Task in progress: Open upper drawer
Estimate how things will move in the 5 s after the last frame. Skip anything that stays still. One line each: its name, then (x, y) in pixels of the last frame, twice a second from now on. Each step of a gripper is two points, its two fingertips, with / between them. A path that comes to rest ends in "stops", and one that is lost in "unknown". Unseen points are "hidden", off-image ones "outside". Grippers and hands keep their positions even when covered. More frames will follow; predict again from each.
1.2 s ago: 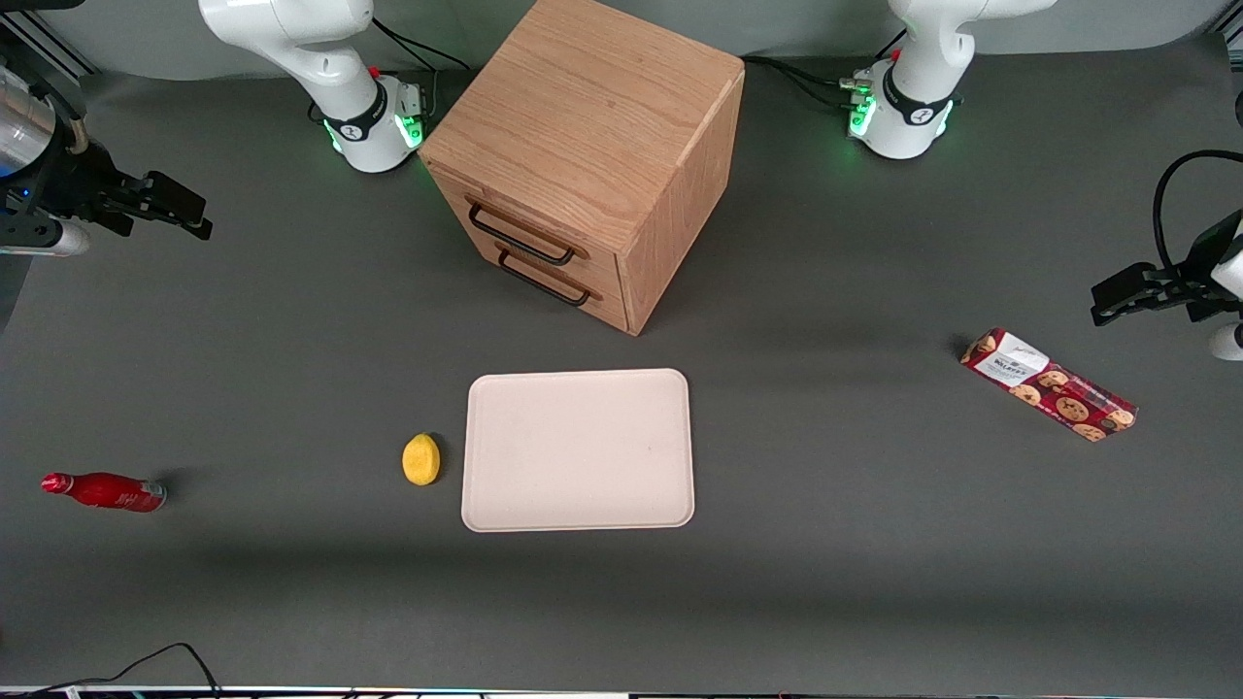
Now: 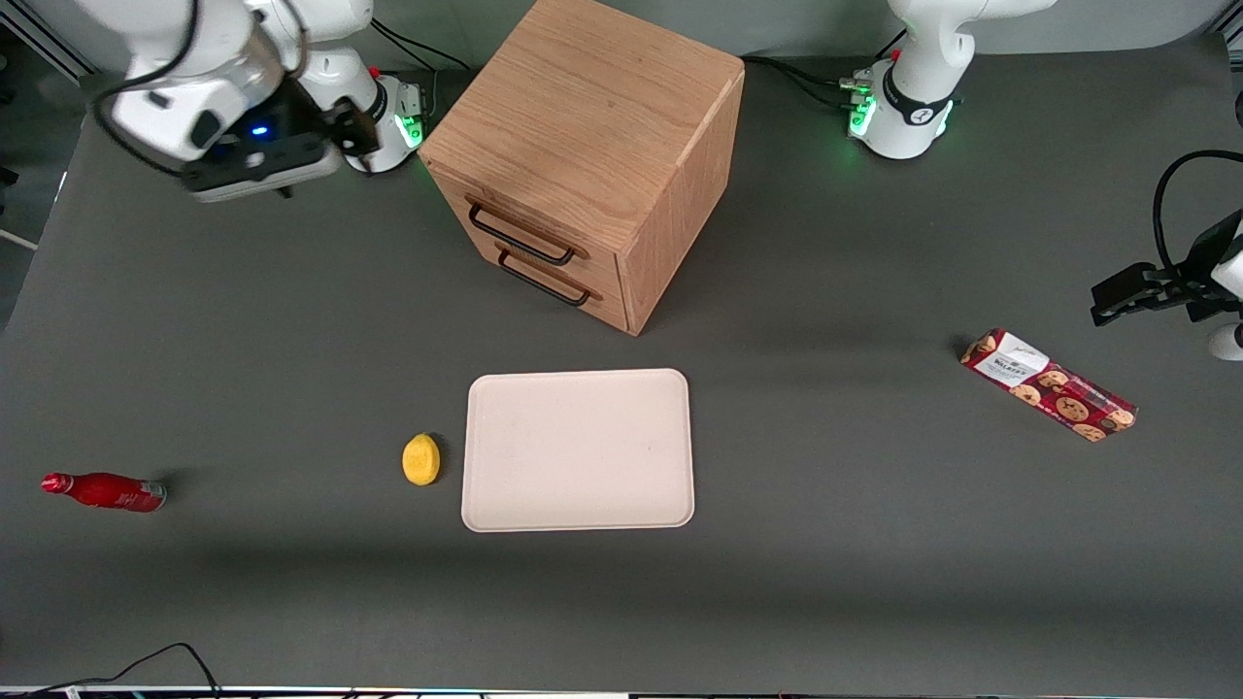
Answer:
wooden upper drawer with black handle: (579, 151) (579, 151) (579, 151) (579, 151) (579, 151) (579, 151) (579, 151) (579, 151) (576, 155) (562, 177) (540, 210)
gripper: (293, 190)/(369, 171) (358, 177)/(428, 149) (415, 209)/(460, 154) (439, 229)/(472, 169) (460, 258)/(492, 201) (486, 267)/(518, 214) (492, 273)/(525, 222) (490, 281)/(523, 232) (491, 291)/(524, 243) (474, 317)/(509, 270) (450, 355)/(486, 308)

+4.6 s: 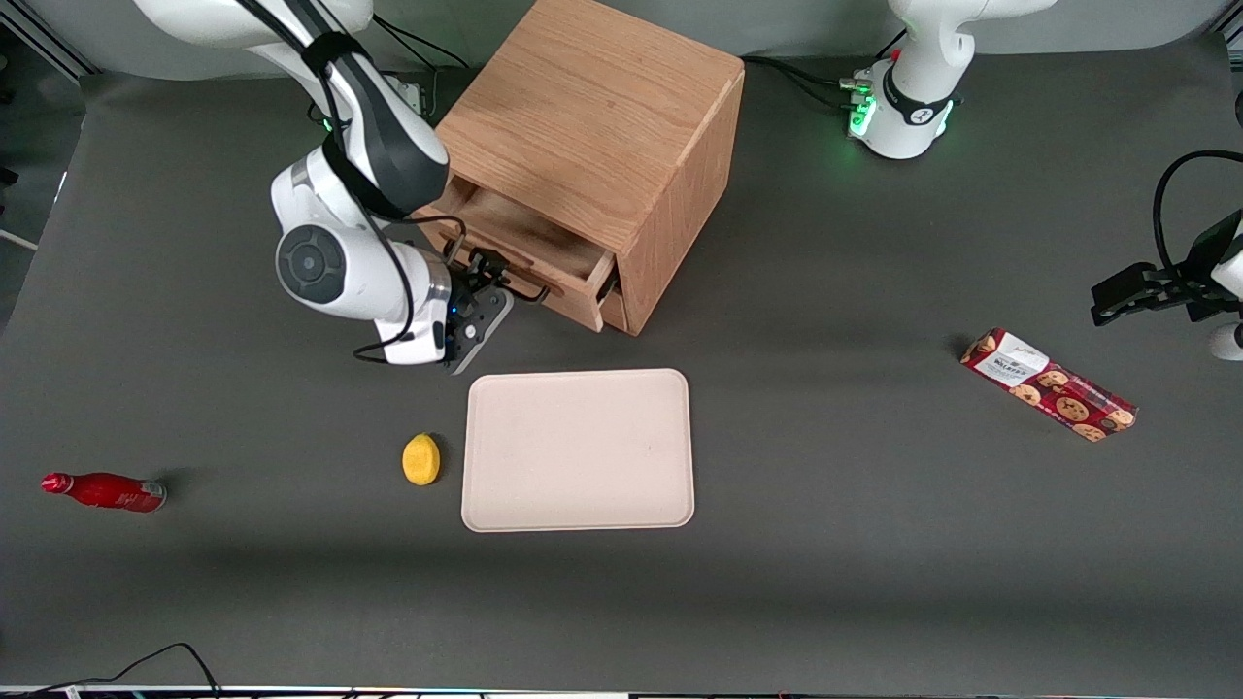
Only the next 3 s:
wooden upper drawer with black handle: (555, 186) (534, 218) (511, 254) (494, 279) (483, 296) stops
gripper: (468, 329)/(503, 282) (444, 362)/(480, 316) (414, 397)/(449, 349) (395, 429)/(430, 379) (375, 442)/(408, 390) (352, 413)/(385, 354) (255, 306)/(317, 260)

